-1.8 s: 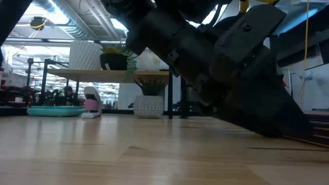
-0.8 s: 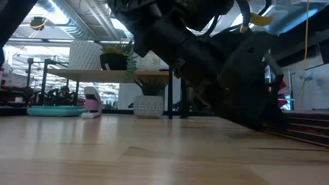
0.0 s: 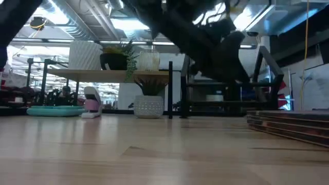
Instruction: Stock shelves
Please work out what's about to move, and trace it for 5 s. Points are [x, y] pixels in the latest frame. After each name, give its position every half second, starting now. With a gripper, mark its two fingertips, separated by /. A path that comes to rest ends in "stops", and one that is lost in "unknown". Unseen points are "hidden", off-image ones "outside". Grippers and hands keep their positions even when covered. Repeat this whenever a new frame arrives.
teal notebook: [192, 73] [192, 73] [192, 73] [192, 73] [192, 73] [192, 73] [192, 73] [193, 73] [206, 63] [250, 43] [289, 42]
left gripper: [248, 81]/[232, 84] [239, 86]/[226, 87] [230, 91]/[221, 90] [224, 94]/[217, 91] outside outside outside outside outside outside outside
right gripper: outside outside outside outside outside [187, 35]/[199, 36] [188, 40]/[198, 40] [191, 45]/[197, 46] [199, 37]/[202, 36] [229, 12]/[233, 11] [264, 9]/[268, 8]

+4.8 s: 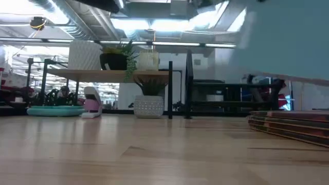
teal notebook: [285, 37] [296, 50] [306, 64] [316, 77] [300, 96] [293, 106] [293, 109] [293, 109] [293, 109] [291, 109] [290, 109]
left gripper: outside outside outside [122, 128]/[170, 107] [137, 137]/[192, 118] [190, 131]/[223, 118] [267, 129]/[267, 121] [317, 144]/[311, 137] [328, 150]/[324, 142] [293, 138]/[290, 131] [235, 112]/[242, 107]
right gripper: [259, 1]/[263, 1] [272, 20]/[276, 19] [284, 39]/[289, 38] [297, 58]/[302, 56] [267, 82]/[283, 84] outside outside outside outside outside outside

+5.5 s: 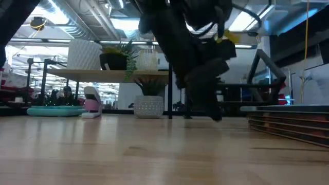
left gripper: [216, 121]/[221, 118] [243, 130]/[247, 126] [243, 124]/[248, 120] [235, 118]/[241, 115] [248, 135]/[254, 130] [299, 144]/[301, 137] [328, 139]/[328, 134] outside outside outside [150, 63]/[151, 60]

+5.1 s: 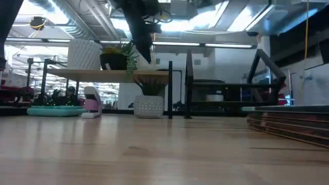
ribbed cream cup: [146, 60] [148, 46] [139, 4] hidden hidden hidden hidden hidden hidden hidden hidden
large white textured pot: [85, 56] [85, 56] [85, 56] [85, 56] [85, 56] [85, 56] [85, 56] [85, 56] [85, 55] [85, 55] [85, 46]
left gripper: [150, 63]/[151, 60] [153, 50]/[154, 47] outside outside outside outside outside outside outside [90, 50]/[92, 48] [89, 38]/[91, 36]

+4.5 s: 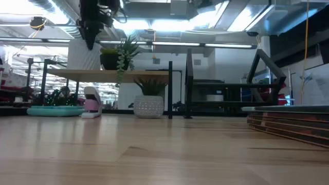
large white textured pot: [85, 55] [85, 46] [118, 14] [152, 12] [183, 29] [214, 54] [245, 79] [260, 91] [262, 92] [268, 92] [277, 92]
left gripper: [90, 50]/[92, 48] [89, 38]/[91, 36] outside outside outside outside [254, 75]/[257, 71] [264, 67]/[267, 64] [219, 59]/[222, 56] [182, 48]/[185, 45] [178, 35]/[182, 32]

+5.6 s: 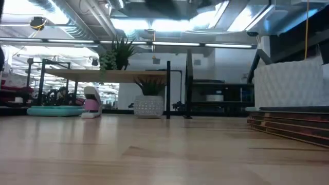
pink and white stapler: [92, 103] [92, 103] [92, 103] [92, 103] [92, 103] [94, 102] [72, 92] [9, 73] hidden hidden hidden
right gripper: outside outside [94, 56]/[117, 69] [85, 83]/[113, 89] [86, 91]/[106, 96] [89, 94]/[100, 97] [65, 81]/[73, 83] [0, 54]/[11, 57] [0, 64]/[0, 67] [0, 75]/[3, 75] outside

